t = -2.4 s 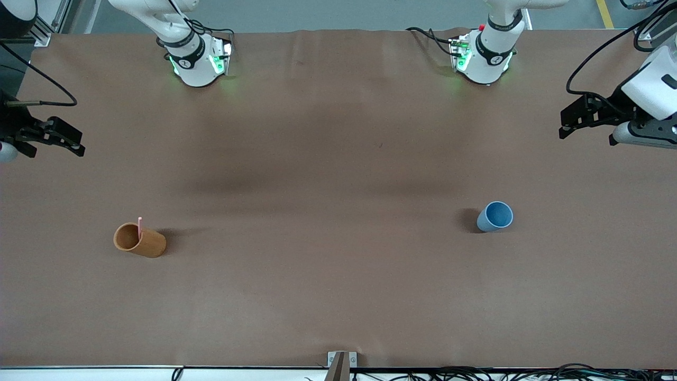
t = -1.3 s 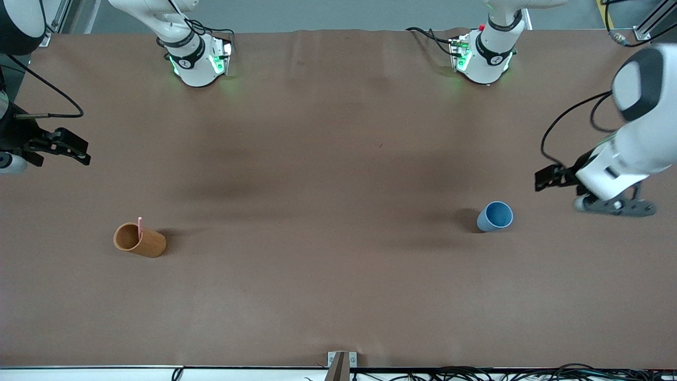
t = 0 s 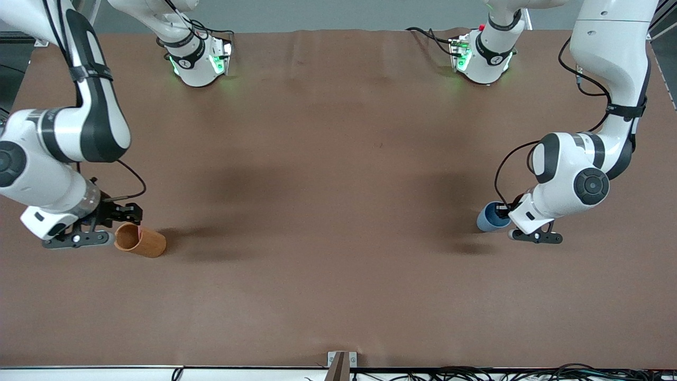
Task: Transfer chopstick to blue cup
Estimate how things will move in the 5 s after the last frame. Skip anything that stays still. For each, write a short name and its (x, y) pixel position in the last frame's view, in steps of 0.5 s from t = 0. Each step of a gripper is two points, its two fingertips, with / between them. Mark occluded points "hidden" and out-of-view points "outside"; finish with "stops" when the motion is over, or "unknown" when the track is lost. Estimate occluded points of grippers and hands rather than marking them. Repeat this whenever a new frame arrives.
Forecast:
blue cup: (493, 217) (444, 212) (400, 209) (367, 206) (352, 206) stops
pink chopstick: (140, 231) (140, 231) (140, 231) (140, 231) (140, 231) (140, 231) (140, 231) (136, 226) (130, 217) (123, 208) (157, 197)
robot's left gripper: (500, 215)/(507, 216) (479, 220)/(481, 220) (399, 201)/(401, 201) (361, 197)/(362, 196) (359, 202)/(362, 201) (377, 213)/(402, 205) (477, 203)/(515, 200) (554, 168)/(600, 171) (564, 141)/(612, 145) (566, 145)/(613, 149) (561, 144)/(607, 149)
robot's right gripper: (111, 224)/(138, 222) (124, 225)/(145, 222) (129, 222)/(147, 220) (131, 222)/(139, 221) (130, 221)/(139, 220) (130, 218)/(138, 217) (130, 214)/(138, 213) (129, 215)/(136, 214) (126, 215)/(130, 214) (97, 197)/(101, 197) (136, 173)/(141, 172)

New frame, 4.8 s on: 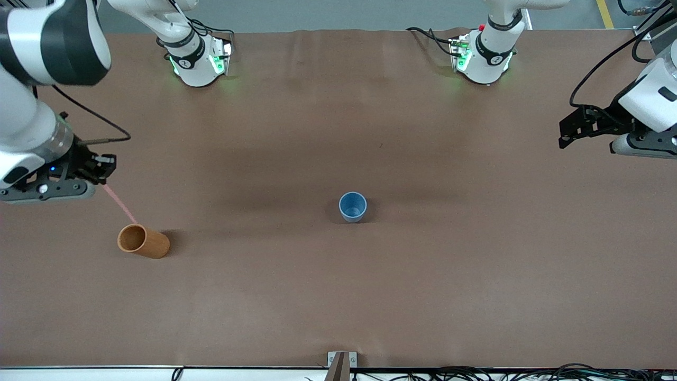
pink chopstick: (120, 203) (209, 190) (297, 181) (335, 182) (346, 187) stops
robot's right gripper: (98, 181)/(103, 180) (188, 165)/(192, 165) (290, 153)/(294, 152) (332, 150)/(336, 150) (339, 162)/(343, 162) (349, 169)/(353, 168) (340, 176)/(356, 174) (294, 176)/(331, 177) (188, 178)/(229, 184) (94, 160)/(138, 165) (47, 145)/(93, 147)

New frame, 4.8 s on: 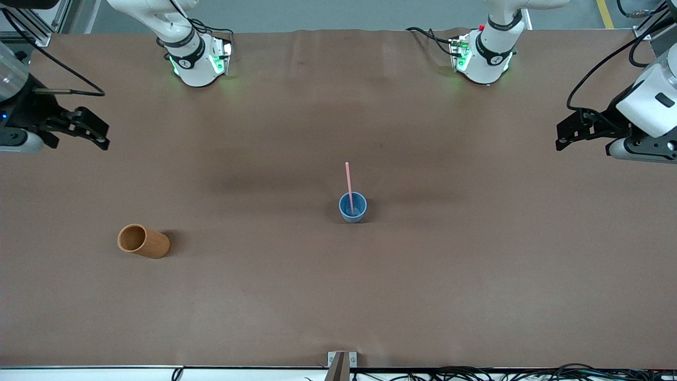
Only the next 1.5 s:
robot's right gripper: (60, 145)/(106, 146) (45, 146)/(90, 148) (48, 146)/(91, 149) (28, 143)/(73, 142)

